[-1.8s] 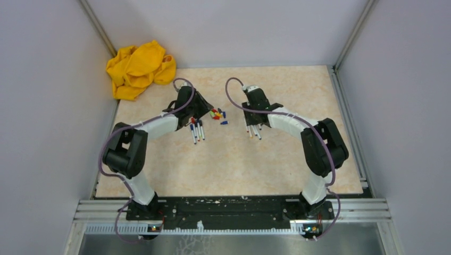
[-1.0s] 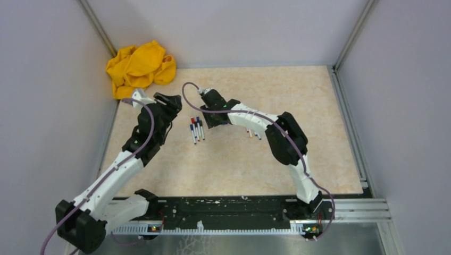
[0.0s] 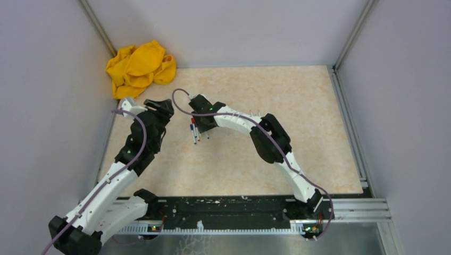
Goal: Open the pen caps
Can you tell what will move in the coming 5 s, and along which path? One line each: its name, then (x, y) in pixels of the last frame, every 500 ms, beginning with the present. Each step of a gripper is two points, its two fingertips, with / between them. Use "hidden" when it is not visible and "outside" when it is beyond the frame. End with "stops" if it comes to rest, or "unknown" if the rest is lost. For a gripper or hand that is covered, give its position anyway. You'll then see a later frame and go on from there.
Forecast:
white pen with green end: (206, 130) (215, 134) (224, 131) (222, 128) (220, 127) (218, 125) (220, 124) (220, 124) (228, 132) (237, 132) (241, 129)
dark green pen cap: hidden hidden hidden hidden hidden (214, 117) (215, 116) hidden (208, 108) (209, 110) (209, 113)
robot's left gripper: (162, 108)/(169, 100) (161, 109)/(168, 99) (172, 110)/(181, 99) (194, 112)/(203, 102) (207, 116)/(215, 107) (212, 113)/(216, 108) (214, 112)/(214, 112) (216, 112)/(216, 112) (212, 108)/(213, 108) (209, 106)/(210, 106) (208, 112)/(208, 111)
robot's right gripper: (202, 131)/(208, 128) (208, 130)/(208, 130) (222, 129)/(222, 129) (219, 123)/(219, 123) (216, 123)/(216, 123) (216, 123)/(216, 123) (217, 122)/(217, 122) (215, 123)/(217, 122) (222, 131)/(223, 131) (235, 127)/(235, 127) (239, 128)/(239, 128)

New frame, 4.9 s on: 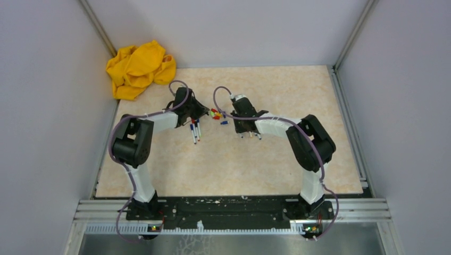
white pen with pale end: (199, 127) (199, 127) (199, 127) (199, 127) (199, 127) (199, 127) (199, 127) (201, 128) (208, 129) (215, 129) (216, 121)
blue pen cap: (198, 120) (198, 120) (198, 120) (198, 120) (198, 120) (198, 120) hidden hidden hidden hidden (211, 111)
robot's left gripper: (208, 111)/(208, 110) (209, 113)/(211, 111) (209, 114)/(212, 111) (207, 113)/(210, 110) (202, 112)/(206, 108) (172, 106)/(178, 98) (159, 105)/(164, 97) (157, 105)/(162, 97) (156, 108)/(161, 98) (170, 112)/(177, 102) (203, 117)/(209, 109)
robot's right gripper: (238, 128)/(238, 128) (241, 124)/(242, 124) (242, 123)/(245, 123) (242, 123)/(245, 123) (237, 120)/(241, 118) (210, 121)/(216, 119) (199, 128)/(204, 125) (199, 129)/(204, 127) (202, 128)/(202, 128) (215, 129)/(215, 129) (215, 121)/(216, 121)

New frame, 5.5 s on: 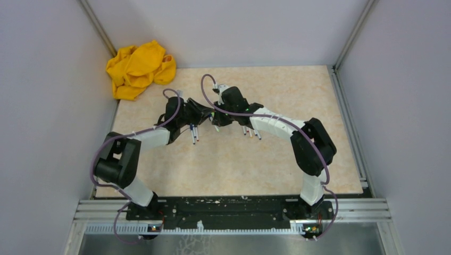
white pen with pale end: (215, 123) (220, 128) (224, 132) (229, 137) (237, 130) (244, 127) (245, 127) (245, 127) hidden hidden hidden
blue pen cap: (211, 115) (210, 111) (209, 106) (208, 102) (208, 111) (208, 113) (208, 113) (208, 113) hidden hidden hidden
robot's left gripper: (211, 113)/(214, 110) (214, 113)/(215, 112) (215, 112)/(215, 111) (209, 102)/(210, 101) (206, 111)/(208, 108) (205, 114)/(209, 110) (203, 110)/(208, 105) (197, 103)/(203, 96) (169, 102)/(175, 93) (155, 104)/(161, 95) (154, 106)/(160, 96)
robot's right gripper: (213, 122)/(213, 122) (214, 123)/(215, 122) (214, 123)/(214, 123) (227, 138)/(228, 138) (233, 127)/(234, 127) (239, 128)/(240, 128) (241, 126)/(243, 125) (238, 126)/(242, 124) (210, 122)/(215, 120) (198, 132)/(203, 130) (194, 133)/(199, 130)

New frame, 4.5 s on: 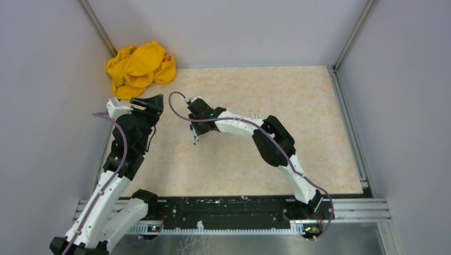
white pen with red end: (197, 132) (199, 132) (200, 131) (201, 130) hidden hidden (214, 125) (216, 121) stops
robot's left gripper: (155, 105)/(161, 95) (154, 106)/(160, 96) (155, 106)/(160, 96) (156, 106)/(162, 96) (156, 106)/(162, 96) (156, 106)/(162, 95) (164, 110)/(174, 96) (190, 117)/(199, 103) (207, 117)/(213, 105) (214, 115)/(217, 110) (216, 113)/(216, 113)
robot's right gripper: (197, 132)/(202, 130) (194, 133)/(199, 131) (196, 133)/(200, 130) (198, 135)/(203, 132) (203, 136)/(207, 133) (205, 135)/(206, 134) (217, 138)/(217, 138) (221, 126)/(221, 126) stops

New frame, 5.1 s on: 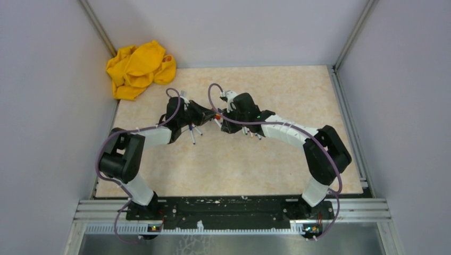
white pen with red end: (218, 123) (223, 126) (231, 136) (236, 134) (240, 129) stops
black pen cap: (214, 116) hidden (212, 104) (212, 111) (212, 120) (213, 123) (213, 123) hidden hidden hidden hidden
white pen with blue end: (196, 128) (196, 128) (196, 128) (196, 128) (196, 128) (196, 128) (196, 128) (196, 128) (196, 128) (198, 128) (205, 127)
robot's left gripper: (216, 113)/(217, 113) (221, 114)/(222, 113) (217, 108)/(217, 107) (213, 108)/(213, 107) (210, 113)/(213, 110) (209, 113)/(213, 110) (190, 106)/(203, 96) (166, 101)/(177, 89) (163, 108)/(174, 95) stops
robot's right gripper: (222, 129)/(223, 128) (217, 123)/(220, 122) (225, 130)/(225, 130) (232, 125)/(232, 125) (238, 126)/(239, 126) (238, 125)/(241, 124) (229, 123)/(235, 121) (197, 122)/(204, 118) (194, 131)/(200, 126) (198, 129)/(199, 128) (208, 130)/(208, 130)

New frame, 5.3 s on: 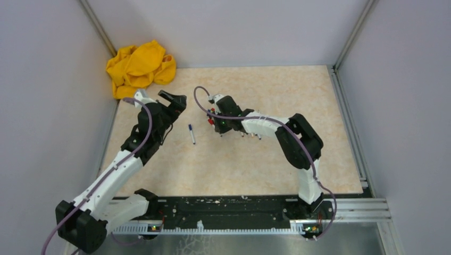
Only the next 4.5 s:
white pen with blue end: (216, 129) (216, 126) (216, 124) (218, 123) (220, 123) (223, 125) (231, 131) (235, 129) stops
red pen cap: (211, 122) (210, 118) (210, 115) (212, 114) (214, 115) (214, 113) (211, 110) (208, 118) (208, 122) (209, 123)
robot's left gripper: (173, 109)/(184, 96) (196, 114)/(206, 102) (208, 115)/(215, 107) (213, 111)/(215, 109) (216, 110)/(216, 110) (218, 110)/(218, 110) (210, 106)/(210, 106) (208, 114)/(209, 113) (206, 120)/(209, 118) (205, 122)/(211, 118)
robot's right gripper: (216, 130)/(216, 130) (217, 122)/(217, 122) (216, 122)/(217, 122) (219, 122)/(219, 122) (218, 123)/(220, 122) (220, 123)/(220, 123) (228, 132)/(229, 131) (234, 131)/(234, 131) (236, 130)/(237, 130) (236, 129)/(239, 128)

